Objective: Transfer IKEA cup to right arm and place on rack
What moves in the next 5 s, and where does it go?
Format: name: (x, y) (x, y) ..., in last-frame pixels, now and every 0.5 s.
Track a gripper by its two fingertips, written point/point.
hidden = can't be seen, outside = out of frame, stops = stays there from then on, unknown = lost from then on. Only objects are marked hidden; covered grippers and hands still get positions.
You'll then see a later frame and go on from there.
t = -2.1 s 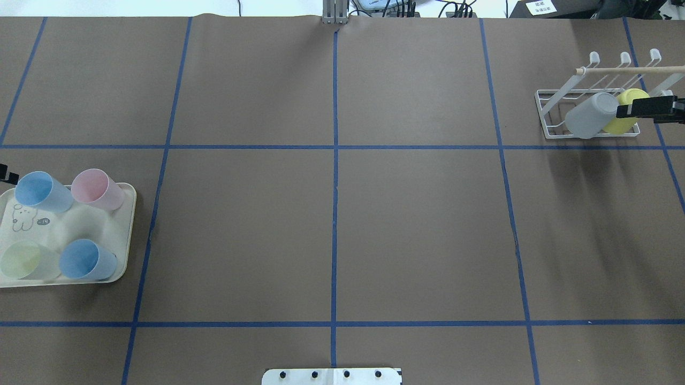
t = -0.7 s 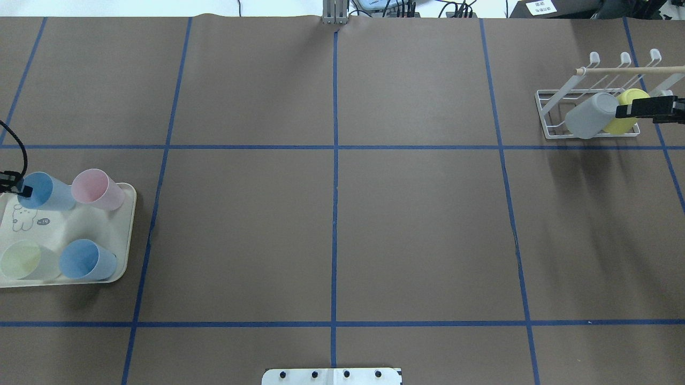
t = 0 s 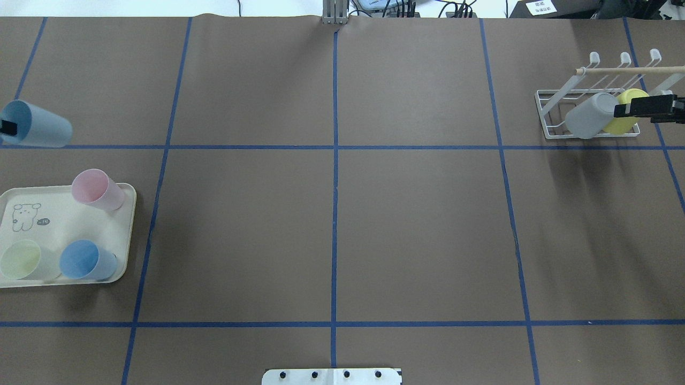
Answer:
light blue cup: (35, 125) (155, 101) (277, 103) (356, 108) (365, 107) (371, 125) (378, 141) (382, 146) (385, 150) (395, 145) (444, 138)
robot's left gripper: (14, 135)/(15, 134) (131, 110)/(132, 110) (253, 117)/(254, 116) (344, 128)/(344, 127) (348, 132)/(349, 131) (355, 151)/(355, 150) (362, 165)/(362, 164) (367, 173)/(367, 172) (368, 171)/(368, 169) (353, 179)/(351, 136) (336, 158)/(333, 112)
robot's right gripper: (617, 111)/(651, 116) (607, 112)/(635, 124) (569, 120)/(583, 144) (500, 102)/(508, 142) (465, 88)/(458, 142) (426, 101)/(418, 157) (413, 103)/(404, 159) (405, 108)/(397, 163) (397, 117)/(390, 162) (404, 120)/(399, 157) (450, 119)/(454, 140)

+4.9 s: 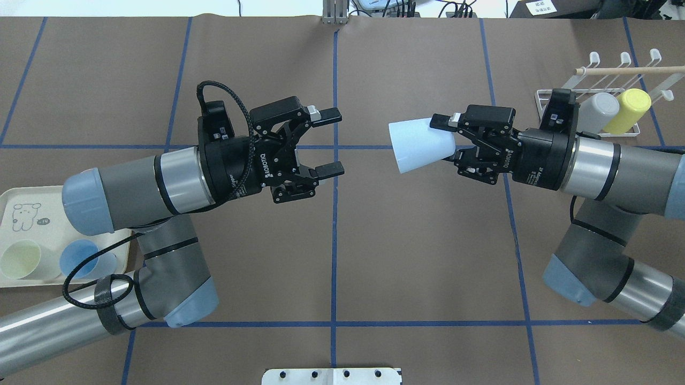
light blue cup: (422, 143) (511, 120) (626, 92) (675, 95) (680, 97) (676, 93) (674, 94) (670, 97) (661, 104) stops
robot's left gripper: (339, 163)/(336, 115) (330, 159)/(331, 117) (328, 161)/(329, 120) (326, 160)/(327, 120) (325, 161)/(327, 124) (325, 163)/(328, 127) (325, 162)/(329, 127) (302, 152)/(314, 127) (222, 121)/(247, 109) (115, 73)/(147, 71) (34, 95)/(75, 103)
robot's right gripper: (437, 121)/(438, 146) (517, 105)/(529, 118) (641, 78)/(663, 81) outside (684, 84)/outside (680, 78)/outside (679, 84)/outside (675, 85)/outside (665, 89)/outside (658, 87)/outside (658, 91)/outside

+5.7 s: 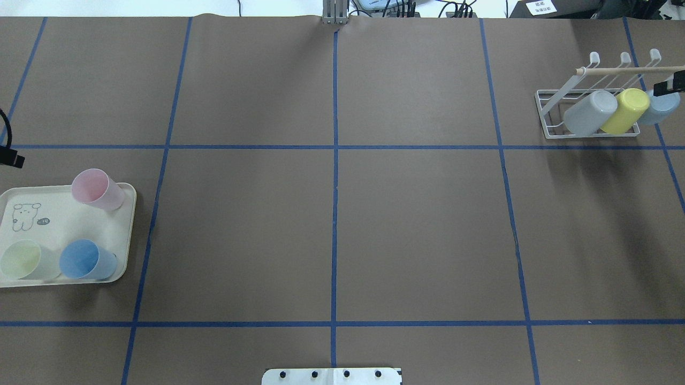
pale cream cup: (30, 262) (30, 262) (30, 262) (31, 264) (28, 244) (50, 191) (173, 156) (296, 121) (340, 122) (359, 136) (370, 153)
robot's left gripper: outside/(4, 195) outside/(30, 242) outside/(26, 258) (1, 259)/(19, 262) (4, 246)/(5, 246) (0, 172)/(2, 172) (130, 118)/(131, 117) (286, 133)/(286, 132) (315, 138)/(315, 137) (343, 163)/(343, 162) (355, 181)/(355, 179)
robot's right gripper: (655, 92)/outside (653, 93)/(684, 99) (653, 94)/(684, 99) (654, 94)/outside (652, 94)/(684, 99) (620, 96)/(650, 107) (555, 96)/(575, 121) (460, 99)/(476, 136) (416, 96)/(421, 147) (392, 104)/(394, 157) (385, 110)/(386, 163)

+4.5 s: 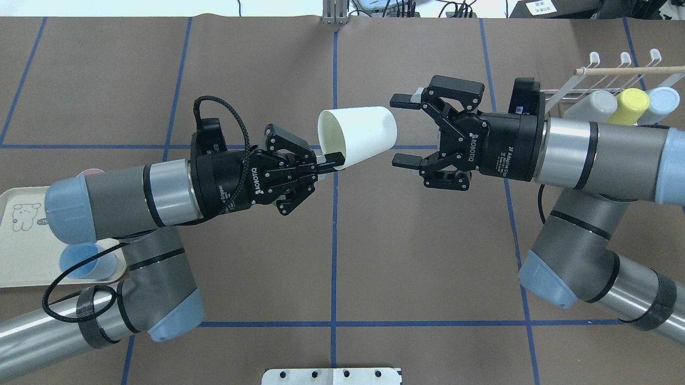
pale cream cup: (358, 134) (370, 153) (367, 151) (357, 145) (364, 138) (414, 105) (500, 52) (569, 28) (615, 26) (611, 32) (605, 38)
robot's left gripper: (341, 161)/(341, 160) (355, 180)/(355, 179) (355, 182)/(354, 173) (347, 184)/(342, 143) (339, 181)/(332, 133) (284, 158)/(286, 127) (235, 147)/(250, 130) (199, 138)/(220, 127) (187, 136)/(209, 127) stops
robot's right gripper: (393, 104)/(395, 157) (385, 109)/(387, 162) (377, 118)/(379, 166) (374, 121)/(375, 158) (381, 114)/(382, 150) (430, 87)/(436, 112) (504, 33)/(523, 48) (584, 4)/(614, 7) (612, 18)/(645, 19) (602, 24)/(634, 26) (599, 31)/(630, 32)

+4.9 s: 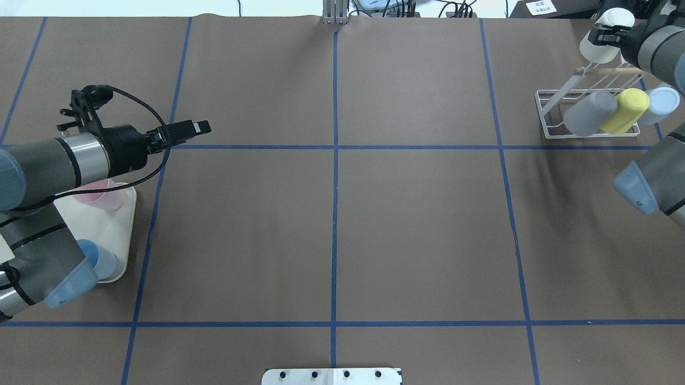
pale cream cup: (606, 36) (600, 46) (586, 63) stops
pink cup: (98, 190) (98, 190) (98, 190) (98, 190) (98, 190) (98, 190) (96, 195) (98, 179) (184, 110) (271, 96) (324, 84)
robot's left gripper: (185, 136)/(208, 127) (185, 136)/(208, 126) (158, 128)/(181, 120) (76, 131)/(107, 134) (48, 165)/(84, 173) (60, 187)/(83, 192) (80, 196)/(81, 197) (86, 151)/(88, 151) (167, 112)/(168, 111) (265, 112)/(266, 111) (309, 103)/(310, 101)
robot's right gripper: (599, 29)/(630, 30) (594, 39)/(625, 41) (588, 48)/(629, 50) (587, 52)/(628, 54) (586, 58)/(627, 61) (585, 61)/(626, 64) (585, 62)/(625, 66) (573, 64)/(612, 70) (523, 79)/(557, 93) (460, 102)/(486, 128) (416, 114)/(435, 152)

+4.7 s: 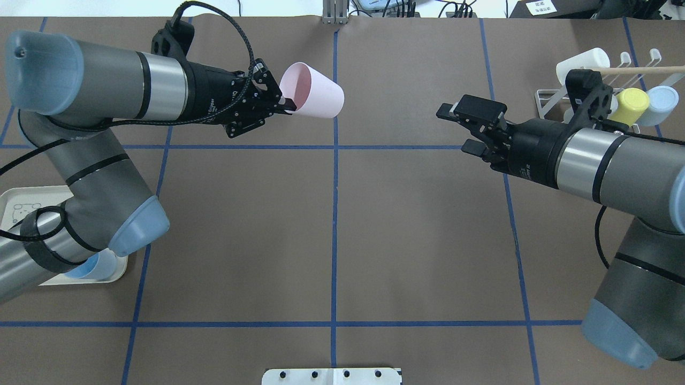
pink cup: (312, 91) (335, 78) (356, 67) (342, 73) (348, 87) (351, 90) (350, 92) (349, 94) (371, 85) (419, 62) (467, 40)
robot's left gripper: (290, 108)/(291, 107) (324, 98)/(325, 97) (331, 97)/(331, 94) (321, 104)/(321, 102) (326, 116)/(326, 114) (328, 120)/(328, 117) (328, 123)/(328, 120) (329, 128)/(328, 115) (310, 153)/(307, 96) (267, 154)/(267, 109) (219, 147)/(228, 117)
robot's right gripper: (441, 111)/(464, 143) (396, 110)/(412, 154) (369, 85)/(375, 143) (367, 78)/(368, 140) (368, 74)/(368, 137) (368, 69)/(366, 133) (367, 70)/(365, 129) (363, 76)/(361, 121) (369, 69)/(367, 115) (407, 54)/(413, 89) (463, 29)/(486, 49)

